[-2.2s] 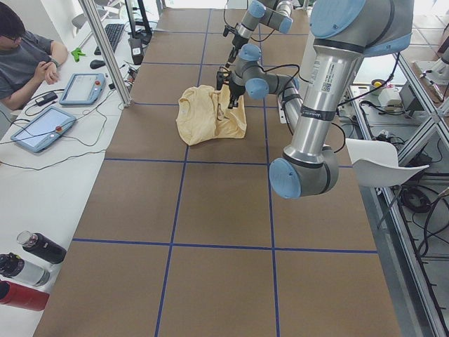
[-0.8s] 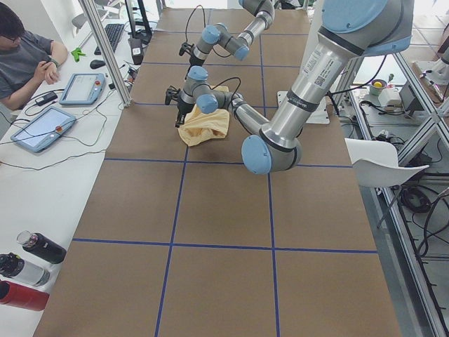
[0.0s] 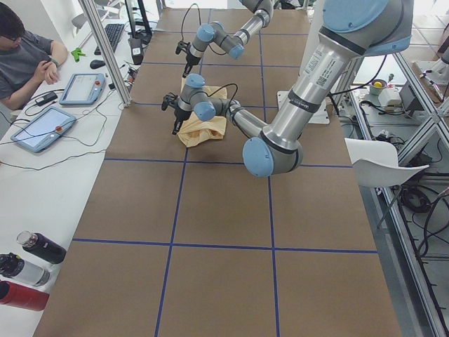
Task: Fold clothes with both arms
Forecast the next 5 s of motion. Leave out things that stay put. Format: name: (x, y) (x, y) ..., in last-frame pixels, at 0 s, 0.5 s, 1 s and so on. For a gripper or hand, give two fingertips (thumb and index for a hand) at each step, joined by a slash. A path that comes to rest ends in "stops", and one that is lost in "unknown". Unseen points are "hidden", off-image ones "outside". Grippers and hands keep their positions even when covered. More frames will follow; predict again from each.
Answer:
pale yellow shirt: (201, 116) (201, 116) (201, 115) (201, 115) (201, 115) (201, 115) (197, 120) (191, 128) (185, 133) (179, 137) (177, 138)
robot's left gripper: (174, 134)/(174, 134) (172, 135)/(173, 131) (177, 134)/(184, 122) (202, 139)/(208, 126) (219, 138)/(223, 125) (221, 134)/(222, 132) (215, 141)/(215, 141) (186, 155)/(186, 155) (150, 157)/(150, 157) (133, 162)/(138, 157) (134, 168)/(148, 156)
robot's right gripper: (184, 77)/(184, 77) (183, 78)/(184, 75) (184, 74)/(187, 66) (189, 70)/(191, 62) (189, 70)/(191, 62) (189, 70)/(191, 62) (191, 72)/(192, 64) (193, 74)/(194, 66) (193, 75)/(195, 67) (193, 78)/(195, 70) (189, 97)/(194, 90)

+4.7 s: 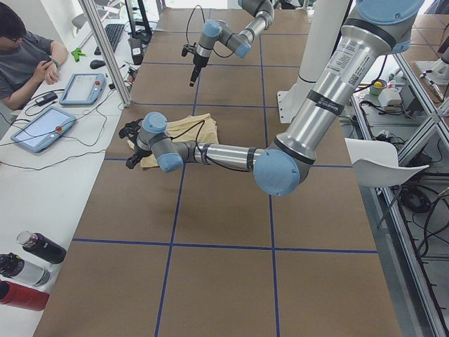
pale yellow shirt: (177, 138) (177, 138) (177, 138) (177, 138) (177, 138) (178, 137) (183, 132) (187, 127) (192, 122) (200, 115) (208, 109)
hand on the right: (46, 72)/(49, 83) (46, 72)/(49, 83) (46, 72)/(49, 83) (46, 72)/(49, 83) (46, 72)/(49, 83) (47, 72)/(51, 82) (54, 71)/(58, 80) (60, 70)/(65, 77) (65, 69)/(71, 75) stops
robot's right gripper: (191, 86)/(195, 78) (189, 105)/(193, 98) (188, 113)/(191, 107) (188, 118)/(191, 112) (190, 120)/(193, 115) (191, 120)/(193, 116) (192, 118)/(192, 118) (191, 112)/(191, 112) (204, 98)/(204, 98) (225, 91)/(225, 90) (233, 90)/(233, 89)

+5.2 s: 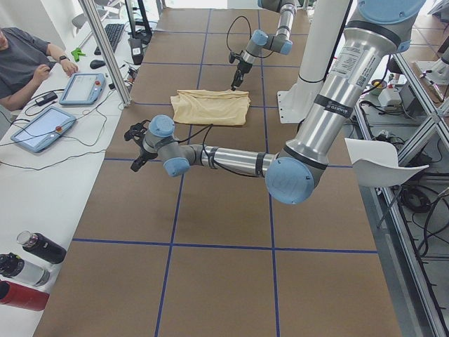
robot's right gripper: (232, 91)/(232, 88) (226, 94)/(226, 84) (228, 97)/(227, 85) (229, 97)/(228, 84) (228, 100)/(227, 87) (229, 98)/(228, 86) (231, 96)/(229, 83) (233, 85)/(231, 72) (233, 84)/(230, 72) (229, 94)/(226, 82) (227, 97)/(225, 85)

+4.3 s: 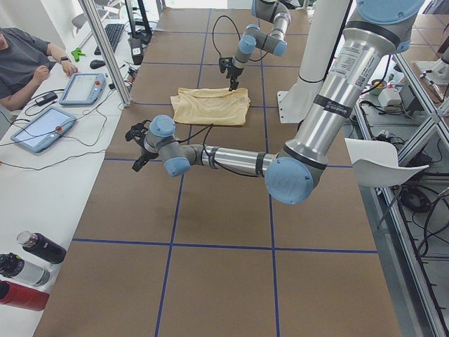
robot's left gripper: (138, 169)/(151, 156) (138, 169)/(151, 155) (138, 168)/(151, 155) (138, 169)/(152, 156) (138, 168)/(152, 155) (141, 161)/(153, 147) (176, 141)/(184, 125) (210, 132)/(214, 116) (229, 122)/(230, 108) (234, 124)/(236, 112) (237, 126)/(238, 116)
robot's right gripper: (230, 91)/(227, 79) (228, 96)/(225, 84) (225, 97)/(223, 85) (220, 92)/(218, 80) (220, 85)/(218, 72) (222, 81)/(220, 69) (223, 81)/(222, 72) (225, 79)/(225, 71) stops

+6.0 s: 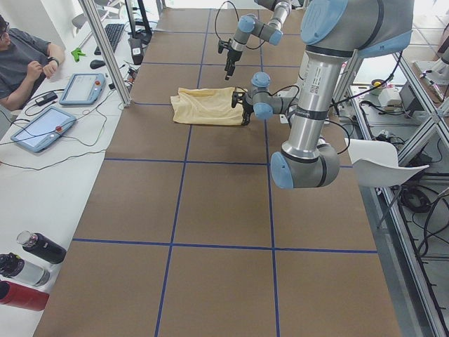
pale yellow shirt: (210, 107) (210, 107) (210, 107) (210, 107) (210, 107) (210, 107) (210, 107) (213, 106) (220, 105) (227, 103) (227, 103)
robot's left gripper: (242, 125)/(243, 117) (243, 123)/(243, 121) (243, 122)/(243, 121) (243, 122)/(243, 121) (243, 121)/(243, 121) (243, 121)/(243, 120) (244, 121)/(244, 121) (244, 121)/(244, 121) (245, 115)/(245, 114) (262, 105)/(262, 104) (270, 102)/(270, 101)
robot's right gripper: (226, 80)/(226, 71) (227, 81)/(227, 73) (235, 88)/(236, 81) (241, 94)/(244, 88) (238, 96)/(241, 91) (235, 98)/(238, 92) (235, 99)/(237, 95) (235, 98)/(236, 98) (235, 96)/(235, 96) (250, 87)/(251, 87) (257, 84)/(257, 83)

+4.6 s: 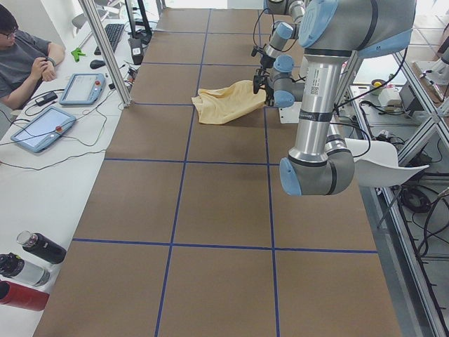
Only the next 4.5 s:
pale yellow shirt: (228, 103) (226, 103) (225, 104) (222, 105) (218, 106) (213, 106) stops
robot's left gripper: (266, 104)/(266, 103) (268, 103)/(268, 102) (249, 101)/(249, 101) (228, 100)/(228, 99) (212, 105)/(212, 105) (205, 112)/(205, 110) (200, 114)/(203, 103) (197, 117)/(203, 105) stops
robot's right gripper: (254, 86)/(254, 86) (255, 84)/(255, 84) (238, 83)/(238, 83) (225, 81)/(225, 81) (211, 85)/(211, 85) (202, 86)/(202, 85) (192, 84)/(195, 77) (201, 91)/(203, 83) (214, 96)/(214, 95) (217, 98)/(217, 98)

